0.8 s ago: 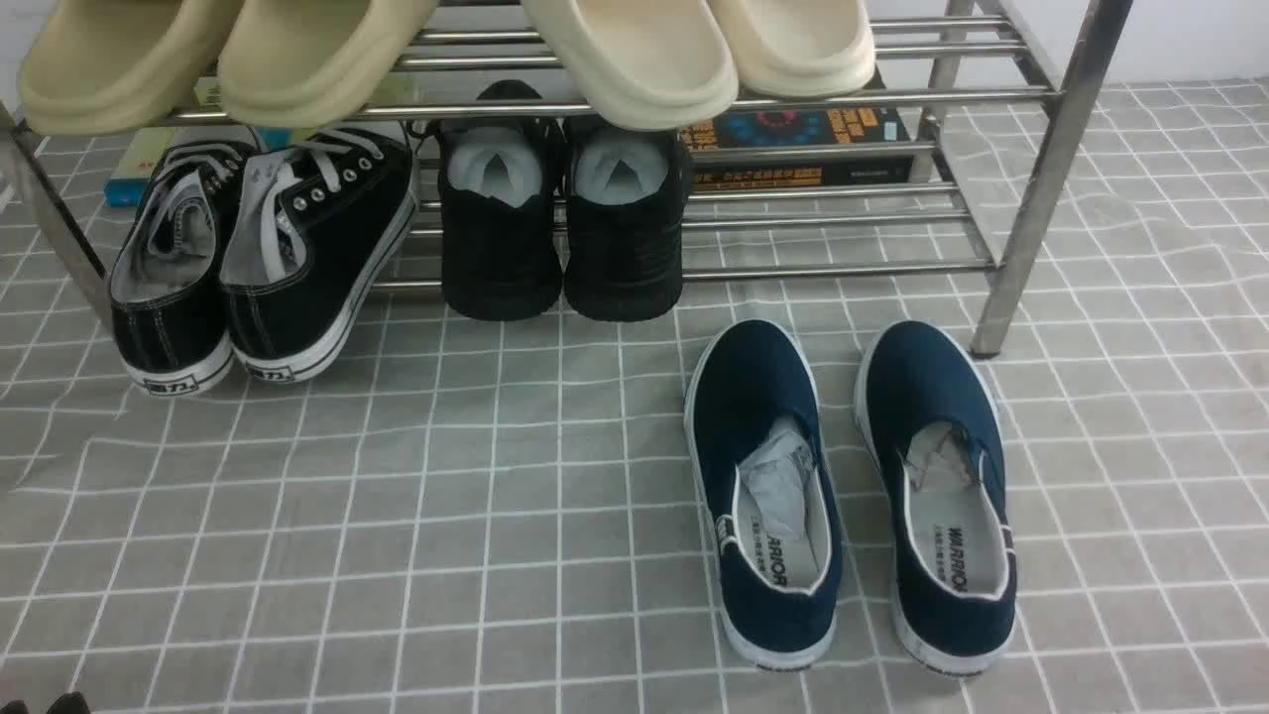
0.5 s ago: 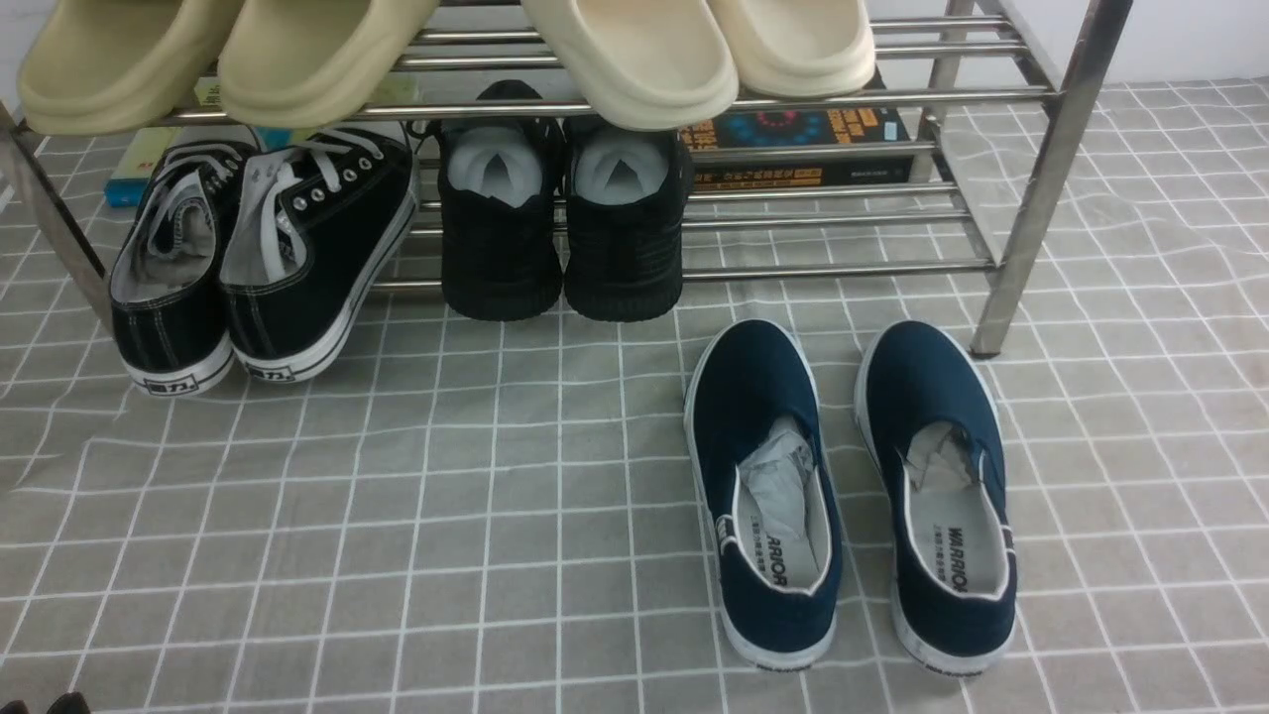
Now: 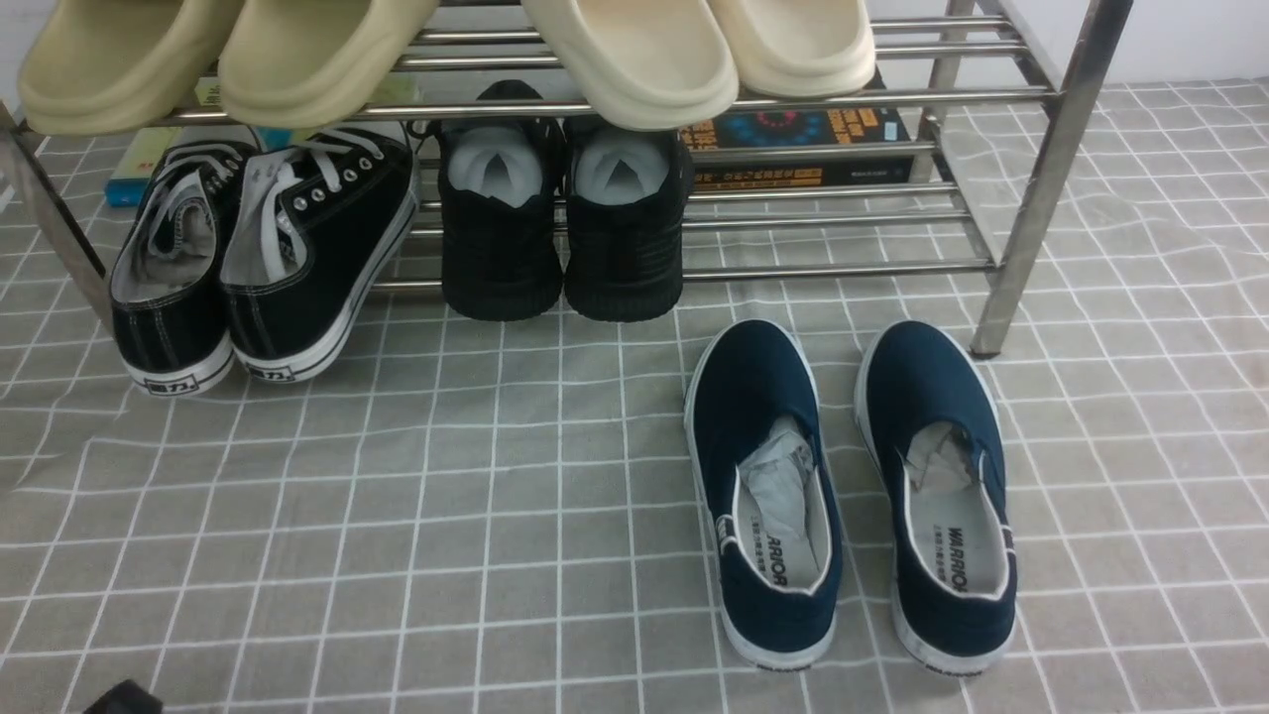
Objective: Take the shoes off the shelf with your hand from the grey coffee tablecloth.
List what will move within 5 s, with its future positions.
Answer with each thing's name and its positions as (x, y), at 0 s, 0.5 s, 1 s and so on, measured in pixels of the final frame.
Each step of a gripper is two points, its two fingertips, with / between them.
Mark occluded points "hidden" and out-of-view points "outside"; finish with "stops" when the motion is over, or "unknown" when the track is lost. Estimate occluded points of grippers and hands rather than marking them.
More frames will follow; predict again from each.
black canvas sneaker with white laces: (180, 264) (178, 264) (178, 264) (178, 274) (180, 272) (182, 282) (164, 422) (147, 553) stops
black canvas sneaker with white laces: (313, 244) (313, 244) (313, 244) (313, 244) (313, 244) (313, 244) (315, 244) (317, 244) (317, 244) (330, 322) (343, 401)
robot's left gripper: outside/(130, 707) (3, 549)/(5, 544) outside/(27, 338) (96, 349)/(180, 302) (66, 356)/(156, 317) (121, 381)/(126, 379) outside outside/(65, 570) (168, 298)/(242, 260) (251, 331)/(260, 326) (259, 483)/(263, 481)

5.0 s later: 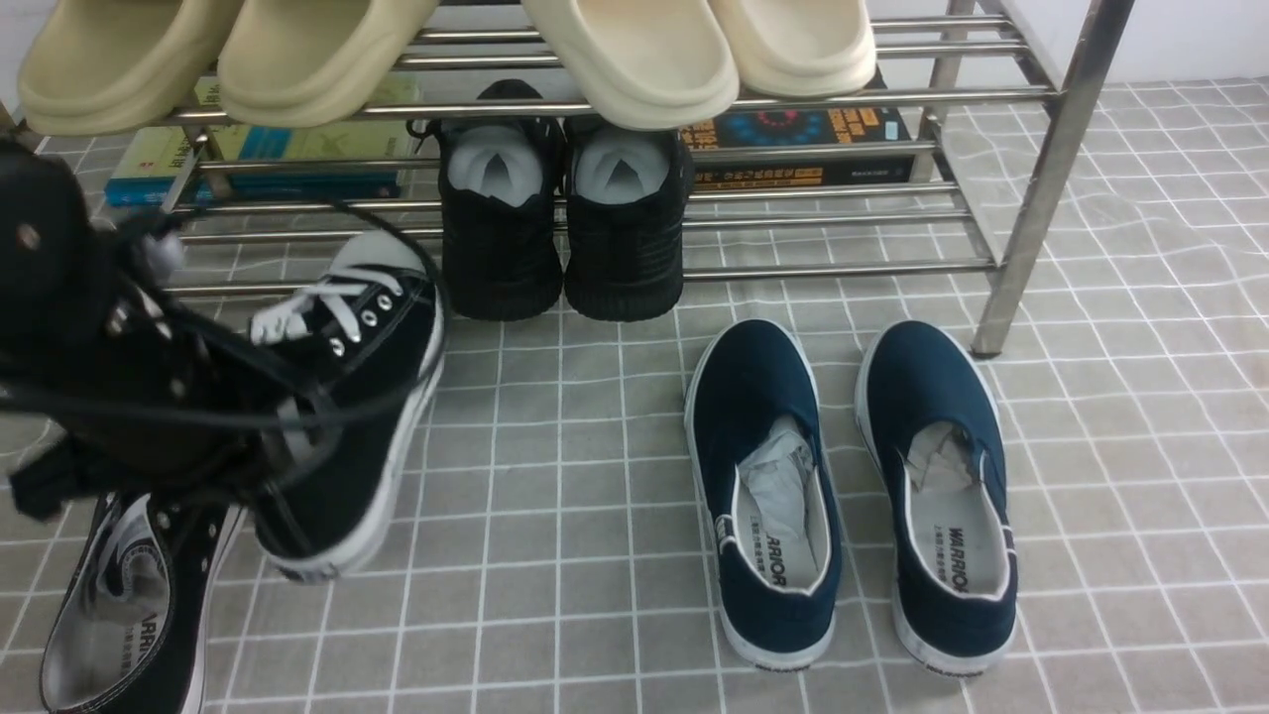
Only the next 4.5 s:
black canvas sneaker with white laces: (343, 401) (347, 460) (350, 520) (351, 532) stops
robot's left gripper: (259, 483)/(263, 481) (263, 622)/(267, 620) (203, 575)/(249, 550) (32, 594)/(39, 593) (69, 639)/(69, 639) (141, 689)/(143, 689) outside outside outside unknown

